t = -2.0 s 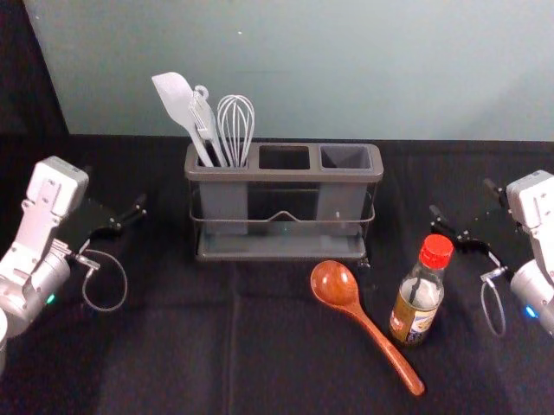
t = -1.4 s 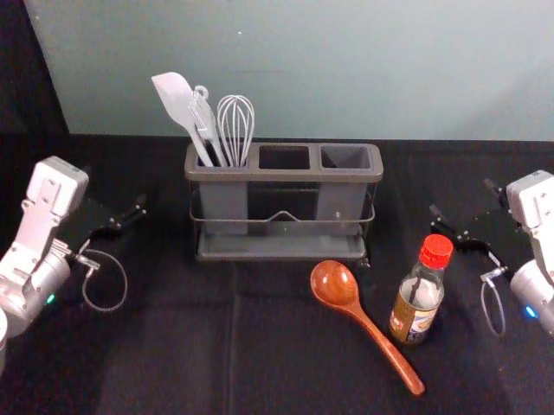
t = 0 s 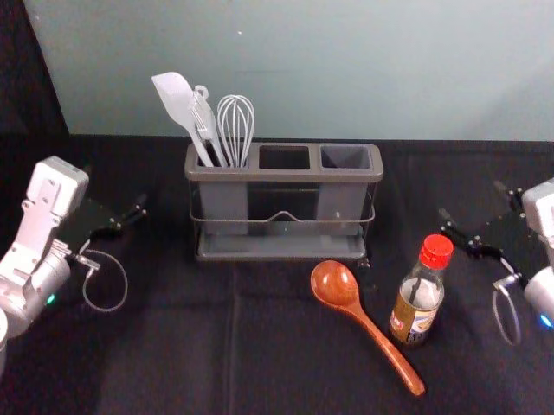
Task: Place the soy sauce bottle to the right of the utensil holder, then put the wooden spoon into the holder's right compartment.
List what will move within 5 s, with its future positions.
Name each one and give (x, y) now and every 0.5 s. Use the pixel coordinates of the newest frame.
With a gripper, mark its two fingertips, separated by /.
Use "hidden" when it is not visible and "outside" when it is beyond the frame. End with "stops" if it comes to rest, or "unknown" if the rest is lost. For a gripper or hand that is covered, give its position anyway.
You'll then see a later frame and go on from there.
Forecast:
soy sauce bottle with red cap: (419, 295) (419, 295) (419, 295) (419, 295) (419, 295) (419, 295) (419, 293) (420, 292) (422, 262) (425, 226) (419, 214)
robot's right gripper: (442, 215)/(493, 188) (468, 247)/(520, 214) (471, 277)/(516, 237) (452, 290)/(491, 246) (412, 276)/(450, 235) (400, 270)/(439, 232) (405, 264)/(435, 235) (415, 256)/(430, 241) (422, 229)/(439, 214) (425, 183)/(442, 173) (415, 166)/(432, 158)

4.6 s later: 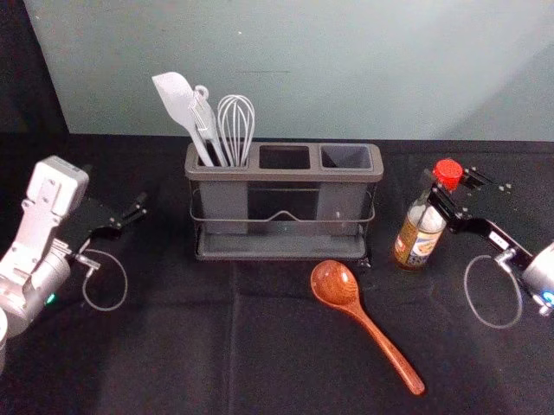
soy sauce bottle with red cap: (426, 219) (417, 212) (409, 206) (402, 203) (398, 203) stops
robot's right gripper: (425, 178)/(442, 168) (414, 165)/(431, 158) (409, 159)/(426, 153) (398, 158)/(426, 147) (413, 144)/(458, 126) (415, 184)/(463, 154) (365, 257)/(407, 219) (339, 294)/(379, 256) (339, 294)/(379, 256) (338, 305)/(376, 266) (333, 315)/(373, 278)

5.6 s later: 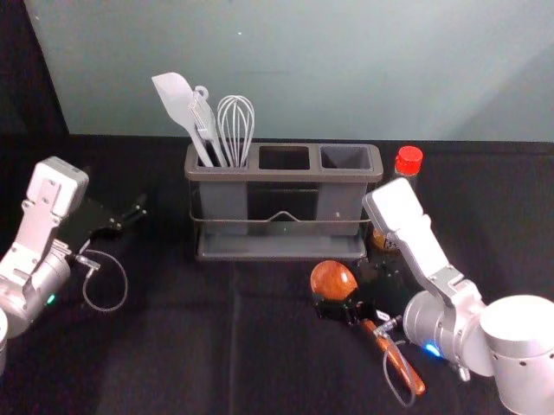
wooden spoon: (360, 318) (360, 318) (360, 318) (360, 318) (360, 318) (361, 316) (366, 319) (372, 313) (383, 281) (398, 237) (400, 235)
robot's right gripper: (318, 302)/(362, 271) (310, 296)/(354, 268) (307, 294)/(350, 266) (307, 295)/(350, 268) (306, 298)/(349, 271) (310, 295)/(346, 272) (308, 296)/(343, 268) (314, 309)/(344, 272) (317, 254)/(355, 215) (345, 203)/(394, 167) (348, 201)/(397, 165)

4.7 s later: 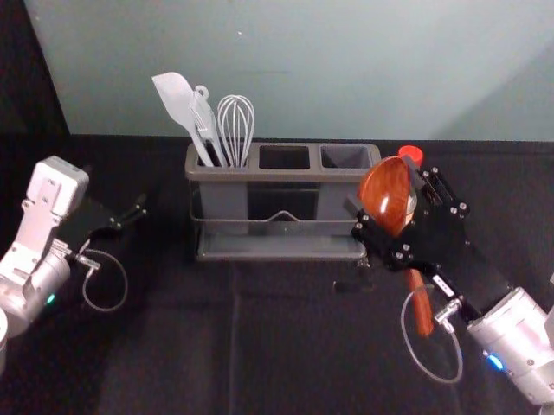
wooden spoon: (401, 235) (400, 235) (388, 200) (369, 149) (351, 99) (332, 48) (326, 73) (326, 94) (331, 113) (332, 136) (334, 152)
robot's right gripper: (348, 200)/(397, 165) (348, 201)/(396, 165) (338, 163)/(386, 129) (301, 85)/(347, 54) (295, 32)/(341, 5) (287, 8)/outside (279, 28)/(323, 4) (284, 63)/(326, 39) (290, 75)/(332, 51) (295, 81)/(337, 57) (295, 75)/(346, 49)

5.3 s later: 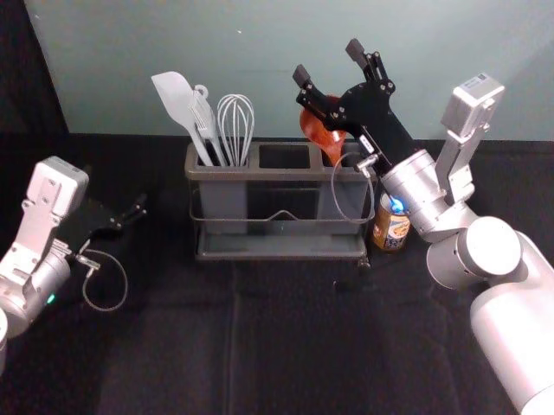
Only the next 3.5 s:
robot's right gripper: (296, 73)/(348, 48) (346, 37)/(403, 14) (454, 32)/(519, 21) (451, 83)/(511, 74) (433, 137)/(488, 127) (427, 162)/(479, 151) (434, 170)/(485, 155) (436, 173)/(486, 156)

